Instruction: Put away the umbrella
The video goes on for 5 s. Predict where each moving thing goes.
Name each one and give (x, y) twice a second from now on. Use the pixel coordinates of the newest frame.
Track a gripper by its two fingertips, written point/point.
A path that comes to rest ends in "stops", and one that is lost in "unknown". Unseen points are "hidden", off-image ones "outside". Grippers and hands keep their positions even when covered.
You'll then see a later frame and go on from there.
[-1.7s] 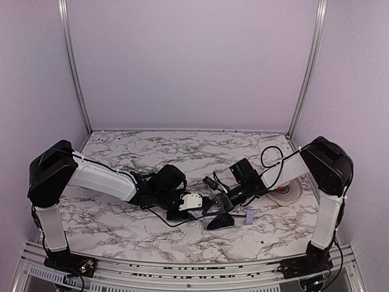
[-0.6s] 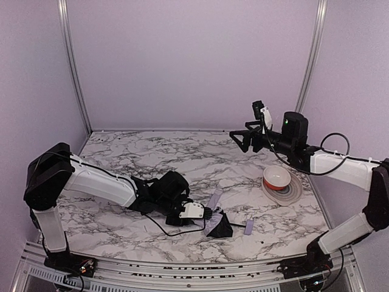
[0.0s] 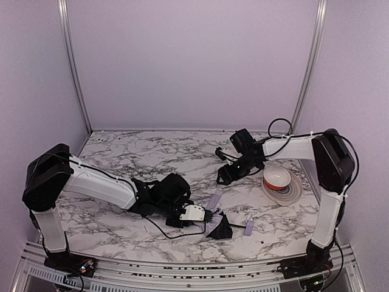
lavender and black folding umbrella: (213, 223) (213, 223) (213, 223) (214, 222) (216, 219) (220, 213) (222, 207) (221, 207) (220, 208) (218, 207) (216, 205)
robot's left gripper: (194, 214)/(192, 224) (194, 214)/(192, 224) (194, 214)/(191, 224) (194, 214)/(192, 224) (196, 210)/(194, 220) (201, 209)/(202, 217) (204, 213)/(207, 218) (204, 214)/(207, 217) (202, 215)/(205, 217) (201, 215)/(204, 216) (198, 211)/(201, 212)
robot's right gripper: (217, 182)/(229, 177) (217, 196)/(226, 188) (216, 194)/(218, 192) (217, 191)/(217, 191) (216, 177)/(216, 177) (213, 169)/(213, 169) (215, 176)/(215, 176) (220, 184)/(220, 184) (210, 213)/(210, 213) (205, 216)/(205, 216) (206, 212)/(206, 212)

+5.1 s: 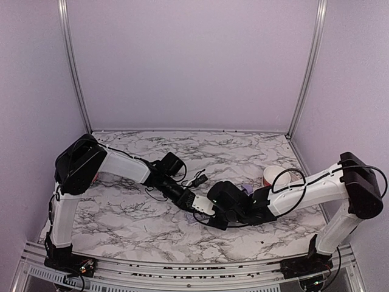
lavender and black folding umbrella: (215, 204) (213, 201) (208, 197) (205, 209) (202, 211) (201, 209) (201, 207) (203, 208) (203, 206) (209, 168) (222, 88)
robot's left gripper: (198, 211)/(201, 212) (196, 208)/(199, 209) (190, 202)/(193, 205) (184, 205)/(184, 214) (184, 188)/(180, 214) (154, 180)/(163, 208) (137, 179)/(150, 205) (140, 182)/(152, 208) (148, 184)/(158, 210) (148, 184)/(159, 209) (137, 170)/(156, 191)
robot's right gripper: (206, 212)/(206, 212) (209, 220)/(211, 215) (221, 178)/(225, 170) (217, 162)/(223, 155) (207, 193)/(213, 183) (191, 205)/(196, 186) (190, 218)/(192, 199) (187, 204)/(189, 181) (193, 210)/(195, 198) (185, 190)/(187, 181) (214, 72)/(223, 66)

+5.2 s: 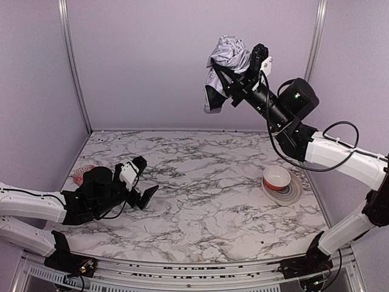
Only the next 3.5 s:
lavender and black folding umbrella: (224, 72) (210, 185) (205, 151) (227, 163) (213, 182) (209, 186) (204, 188) (196, 190)
robot's left gripper: (138, 168)/(158, 187) (139, 168)/(159, 185) (139, 167)/(159, 185) (137, 167)/(158, 184) (137, 167)/(158, 184) (139, 169)/(159, 186) (152, 180)/(167, 195) (164, 187)/(177, 201)
robot's right gripper: (215, 64)/(224, 58) (202, 185)/(208, 179) (199, 148)/(206, 143) (227, 157)/(234, 151) (196, 193)/(210, 175) (220, 158)/(231, 152) (217, 199)/(223, 195) (209, 198)/(215, 194)

